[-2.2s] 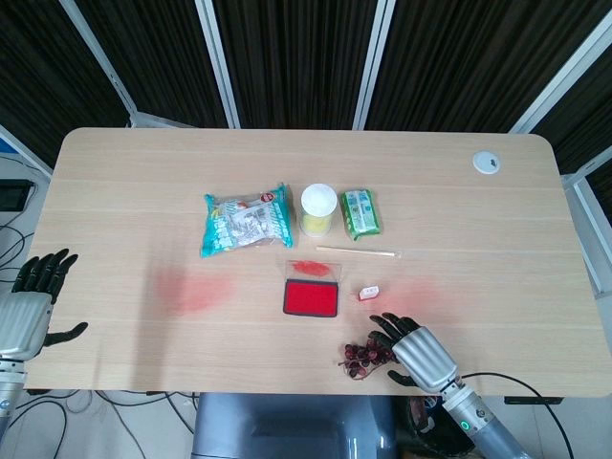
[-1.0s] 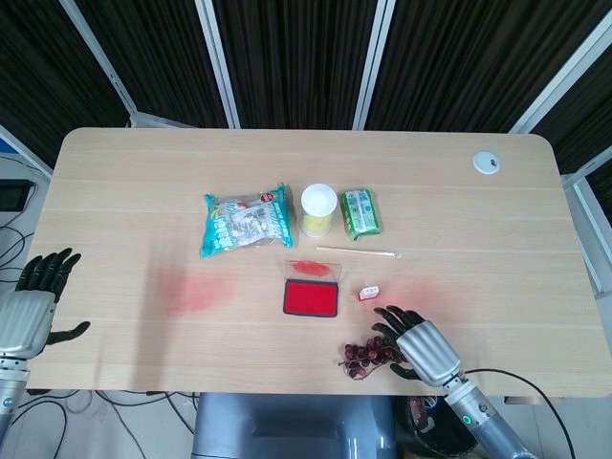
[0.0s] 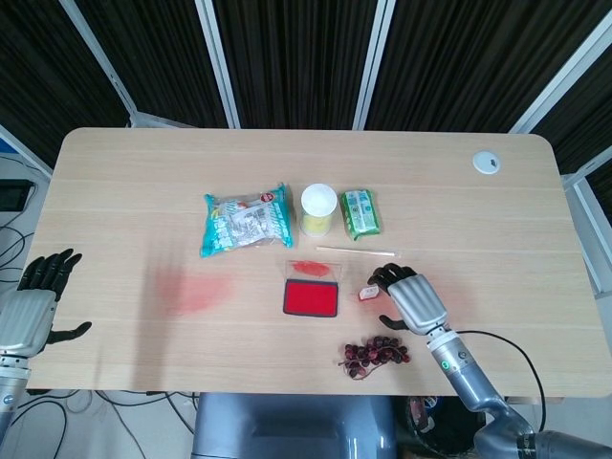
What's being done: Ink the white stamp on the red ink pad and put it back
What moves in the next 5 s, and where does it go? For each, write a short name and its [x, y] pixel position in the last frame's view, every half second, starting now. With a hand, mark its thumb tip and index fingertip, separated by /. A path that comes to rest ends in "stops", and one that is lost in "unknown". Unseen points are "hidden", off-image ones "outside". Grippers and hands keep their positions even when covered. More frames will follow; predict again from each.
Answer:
small white stamp: [368, 294] [368, 294] [368, 294] [368, 294] [368, 294] [368, 294] [367, 294] [358, 296] [335, 297] [317, 295] [310, 295]
right robot hand: [381, 317]/[369, 282] [375, 309]/[367, 281] [371, 303]/[365, 281] [368, 300]/[364, 284] [367, 299]/[363, 285] [366, 297]/[363, 287] [365, 298]/[363, 288] [356, 300]/[352, 289] [333, 302]/[329, 291] [315, 299]/[312, 288] [308, 299]/[305, 288]

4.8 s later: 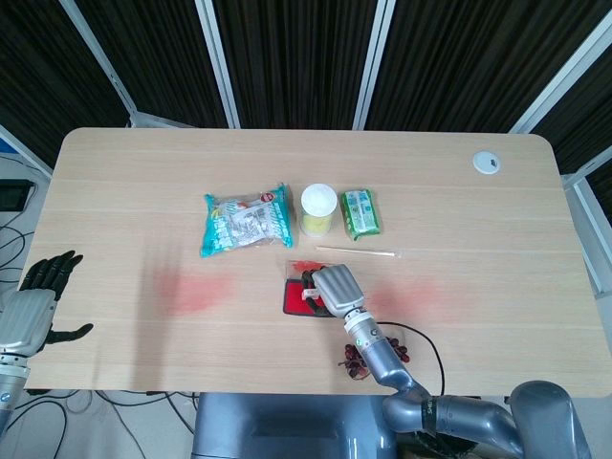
small white stamp: [311, 295] [308, 296] [305, 293] [310, 296] [320, 292] [353, 291] [370, 285] [373, 283] [376, 284] stops
right robot hand: [309, 298]/[306, 288] [306, 299]/[303, 289] [302, 297]/[300, 286] [308, 300]/[306, 290] [317, 296]/[315, 286] [350, 296]/[348, 285] [368, 289]/[366, 279] [371, 287]/[369, 277] stops

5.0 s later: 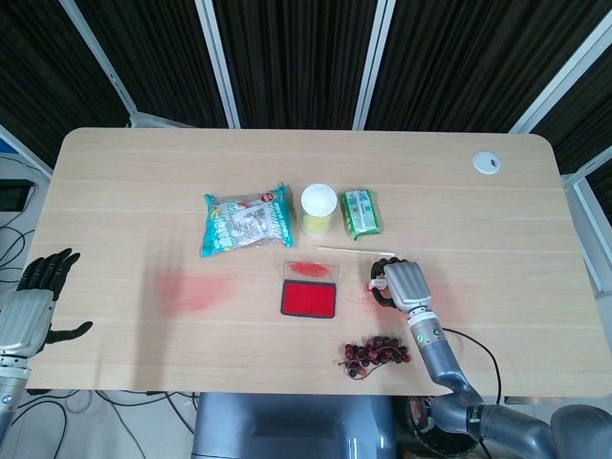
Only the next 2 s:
right robot hand: [375, 289]/[373, 278] [376, 291]/[373, 277] [377, 295]/[371, 264] [389, 298]/[380, 244] [405, 296]/[396, 236]

